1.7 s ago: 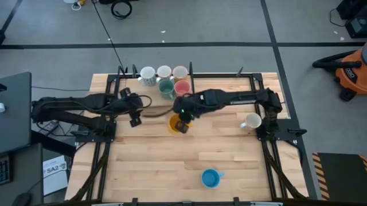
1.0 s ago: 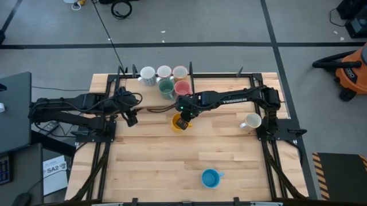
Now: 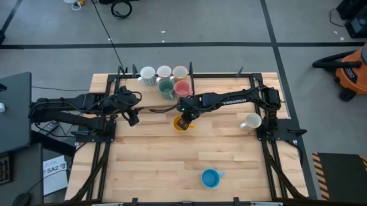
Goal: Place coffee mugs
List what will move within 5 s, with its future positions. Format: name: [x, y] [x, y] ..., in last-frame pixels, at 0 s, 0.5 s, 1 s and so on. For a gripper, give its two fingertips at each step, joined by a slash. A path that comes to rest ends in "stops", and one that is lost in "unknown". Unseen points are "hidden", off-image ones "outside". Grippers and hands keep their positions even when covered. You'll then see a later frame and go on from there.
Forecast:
yellow mug: [182, 124] [182, 124] [182, 124] [182, 124] [182, 124] [179, 122] [174, 121] [162, 116] [151, 101] [148, 96] [149, 96]
robot's left gripper: [141, 100]/[144, 107] [147, 107]/[148, 115] [170, 116]/[168, 125] [178, 130]/[176, 137] [179, 127]/[177, 134] [177, 126]/[176, 129] [172, 129]/[172, 130] [159, 125]/[158, 126] [148, 108]/[148, 109] [145, 102]/[145, 103] [146, 102]/[145, 103]
robot's right gripper: [183, 120]/[185, 118] [183, 119]/[186, 116] [198, 115]/[200, 112] [200, 116]/[202, 112] [204, 120]/[206, 116] [204, 120]/[206, 116] [204, 120]/[206, 116] [202, 119]/[204, 116] [199, 120]/[202, 117] stops

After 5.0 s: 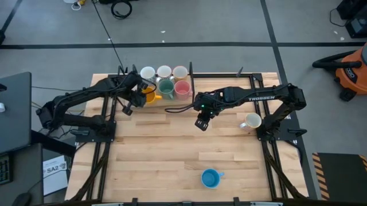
robot's left gripper: [146, 102]/[145, 103] [148, 101]/[147, 101] [148, 99]/[147, 101] [147, 97]/[147, 99] [148, 94]/[147, 98] [147, 91]/[146, 95] [145, 90]/[145, 95] [151, 100]/[151, 104] stops
robot's right gripper: [198, 121]/[200, 117] [198, 121]/[200, 117] [198, 121]/[200, 117] [198, 121]/[200, 117] [198, 121]/[200, 117] [198, 121]/[200, 117] [199, 123]/[201, 119] [223, 119]/[225, 115] [238, 125]/[240, 121] [246, 121]/[251, 119] [243, 118]/[248, 117]

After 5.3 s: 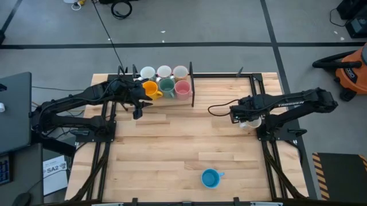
cream white mug: [252, 121] [251, 118] [237, 116] [203, 118] [182, 122] [172, 124] [168, 124] stops
robot's left gripper: [152, 100]/[153, 104] [152, 100]/[153, 104] [152, 100]/[153, 104] [152, 100]/[153, 104] [152, 100]/[153, 104] [152, 100]/[152, 105] [152, 100]/[152, 105] [152, 100]/[152, 105] [152, 100]/[152, 105] [148, 106]/[148, 110] [148, 118]/[149, 122]
robot's right gripper: [243, 118]/[247, 117] [243, 119]/[247, 118] [233, 119]/[234, 119] [196, 122]/[197, 121] [169, 128]/[170, 127] [167, 129]/[168, 128] [164, 129]/[166, 128] [162, 130]/[165, 127] [162, 131]/[165, 127] [176, 120]/[179, 115] [181, 121]/[184, 116]

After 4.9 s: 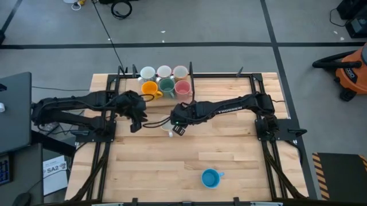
cream white mug: [167, 124] [167, 124] [167, 124] [167, 124] [167, 123] [167, 123] [167, 123] [166, 123] [165, 122] [160, 114] [148, 94]
robot's left gripper: [147, 116]/[148, 120] [151, 125]/[152, 129] [158, 123]/[159, 127] [158, 113]/[160, 117] [158, 112]/[159, 116] [172, 123]/[173, 127] [171, 127]/[172, 131] [169, 127]/[170, 131] [169, 128]/[169, 130] [167, 125]/[167, 126] [155, 101]/[155, 102]
robot's right gripper: [180, 120]/[184, 115] [181, 123]/[184, 118] [176, 127]/[179, 123] [171, 133]/[173, 129] [173, 135]/[175, 130] [187, 126]/[189, 121] stops

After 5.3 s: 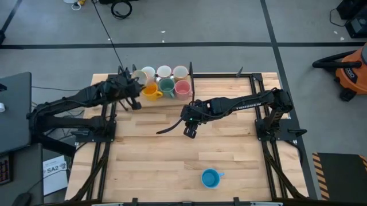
cream white mug: [139, 79] [130, 68] [128, 69] [129, 72] [130, 74] [131, 76] [131, 78] stops
robot's left gripper: [146, 86]/[146, 87] [133, 72]/[134, 73] [133, 73]/[133, 74] [134, 79]/[134, 80] [134, 82]/[134, 83] [135, 83]/[136, 84] [135, 82]/[136, 84] [135, 81]/[137, 84] [135, 80]/[137, 84] [132, 73]/[134, 76] [143, 83]/[144, 87]
robot's right gripper: [186, 124]/[188, 119] [185, 124]/[187, 119] [185, 124]/[187, 119] [185, 124]/[187, 119] [185, 124]/[187, 119] [185, 124]/[187, 119] [185, 124]/[187, 119] [185, 124]/[187, 119] [186, 127]/[188, 122] [202, 135]/[203, 129] [217, 158]/[217, 152]

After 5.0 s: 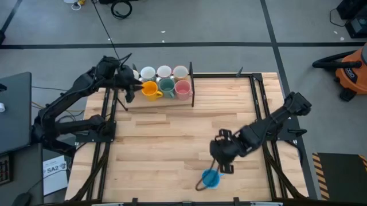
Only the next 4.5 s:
blue mug: [211, 178] [211, 178] [211, 178] [211, 178] [211, 178] [211, 178] [206, 174] [193, 162] [175, 145] [156, 127]
robot's left gripper: [143, 83]/[144, 87] [148, 93]/[149, 98] [150, 97]/[150, 101] [151, 95]/[151, 99] [151, 95]/[151, 99] [151, 95]/[151, 99] [151, 95]/[151, 99] [141, 99]/[141, 103] [134, 99]/[135, 103] [134, 99]/[135, 103]
robot's right gripper: [217, 158]/[217, 152] [221, 176]/[220, 170] [224, 178]/[224, 172] [222, 178]/[221, 171] [221, 178]/[220, 172] [221, 179]/[220, 172] [217, 178]/[217, 174] [200, 164]/[200, 162] [179, 133]/[179, 131] [162, 127]/[162, 125]

